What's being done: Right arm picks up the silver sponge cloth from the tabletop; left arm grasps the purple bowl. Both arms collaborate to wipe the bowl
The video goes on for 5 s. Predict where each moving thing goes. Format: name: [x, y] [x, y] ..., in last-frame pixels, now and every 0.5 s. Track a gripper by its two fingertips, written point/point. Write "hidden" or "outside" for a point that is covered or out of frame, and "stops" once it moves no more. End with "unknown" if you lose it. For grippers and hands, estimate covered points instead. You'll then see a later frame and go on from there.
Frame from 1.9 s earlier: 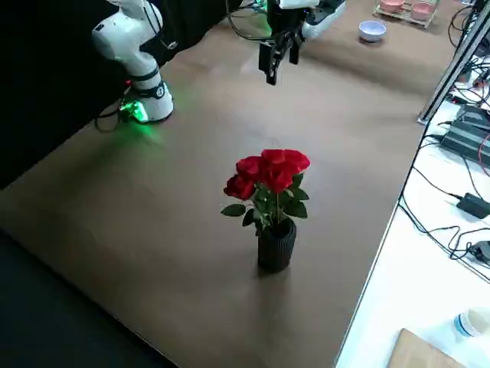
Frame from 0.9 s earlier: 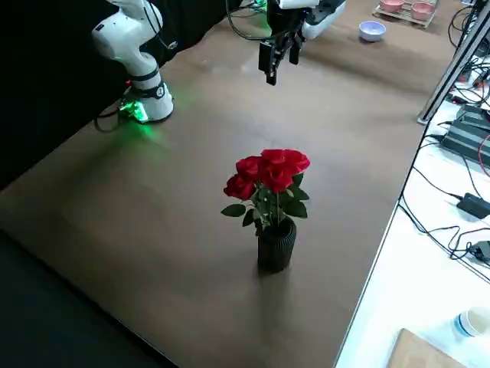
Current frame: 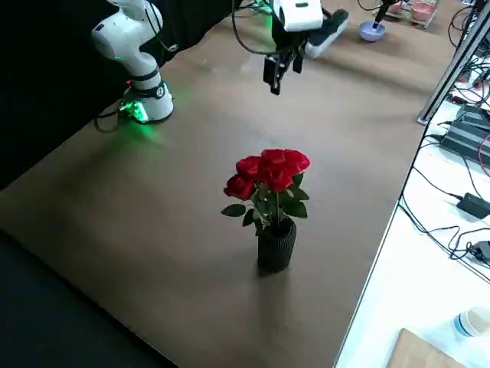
purple bowl: [372, 31] [372, 31] [371, 33] [370, 35] [361, 42] [333, 59] [322, 73] [320, 85] stops
robot's left gripper: [375, 26]/[379, 20] [375, 26]/[377, 22] [375, 25]/[375, 25] [377, 25]/[377, 25] [363, 32]/[363, 32] [334, 50]/[334, 50] [322, 74]/[323, 74] [321, 80]/[321, 79] [323, 79]/[323, 79] [323, 79]/[323, 79] [321, 75]/[321, 75]
robot's right gripper: [276, 91]/[296, 71] [277, 130]/[293, 111] [266, 160]/[279, 144] [262, 165]/[271, 154] [258, 169]/[266, 159] [255, 172]/[262, 162] [257, 169]/[260, 165] [262, 166]/[262, 165] [297, 135]/[297, 135] [314, 112]/[314, 112] [328, 80]/[329, 80]

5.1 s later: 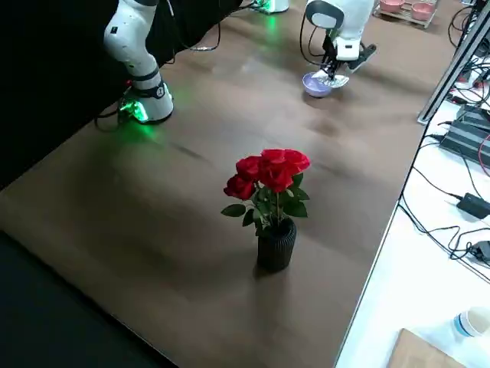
silver sponge cloth: [331, 78] [328, 78] [323, 79] [319, 81] [316, 82] [318, 82] [321, 82] [319, 82] [318, 81] [319, 82] [322, 83]
robot's right gripper: [330, 77]/[331, 77] [328, 76]/[328, 75] [323, 78]/[323, 78] [317, 79]/[317, 79] [313, 84]/[313, 84] [315, 88]/[315, 88] [321, 85]/[321, 85] [318, 88]/[319, 88] [312, 87]/[313, 86] [315, 88]/[316, 88] [322, 91]/[322, 91]

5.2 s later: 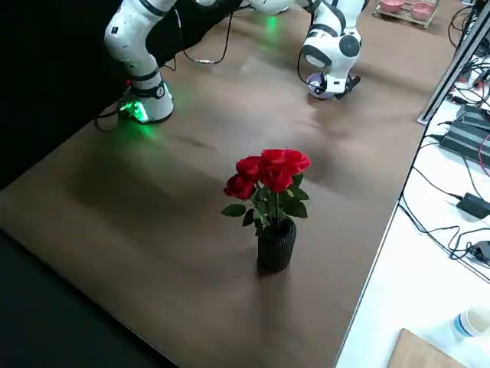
purple bowl: [322, 86] [323, 86] [323, 86] [329, 83] [359, 66] [384, 51] [394, 42] [403, 34] [400, 36] [398, 39] [397, 40]
silver sponge cloth: [323, 84] [323, 83] [322, 83] [319, 78] [302, 114] [292, 139] hidden hidden hidden hidden hidden
robot's left gripper: [325, 76]/[325, 75] [325, 76]/[325, 75] [325, 76]/[325, 75] [326, 75]/[326, 74] [354, 54]/[354, 54] [384, 37]/[384, 37] [398, 23]/[397, 22] [394, 25]/[393, 24] [389, 31]/[388, 30] [393, 33]/[385, 28] [405, 24]/[391, 16]
robot's right gripper: [322, 91]/[322, 91] [317, 90]/[318, 90] [323, 88]/[323, 88] [321, 78]/[321, 77] [309, 115]/[310, 115] [283, 153]/[284, 152] [269, 162]/[270, 162] [266, 172]/[275, 161] [281, 162]/[295, 143] [291, 99]/[307, 78] [274, 52]/[293, 32]

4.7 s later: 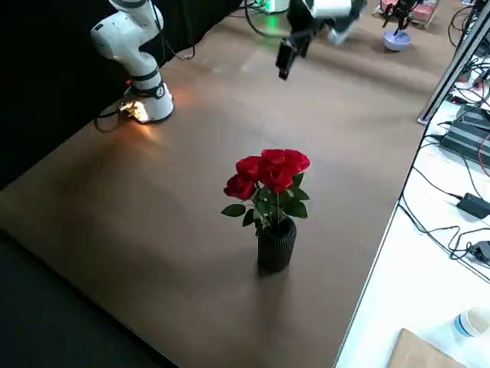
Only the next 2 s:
robot's left gripper: [395, 33]/[384, 26] [411, 13]/[397, 6] outside outside outside
robot's right gripper: [282, 73]/[299, 52] [273, 53]/[292, 33] [263, 51]/[282, 32] [269, 58]/[286, 39] [270, 60]/[286, 41]

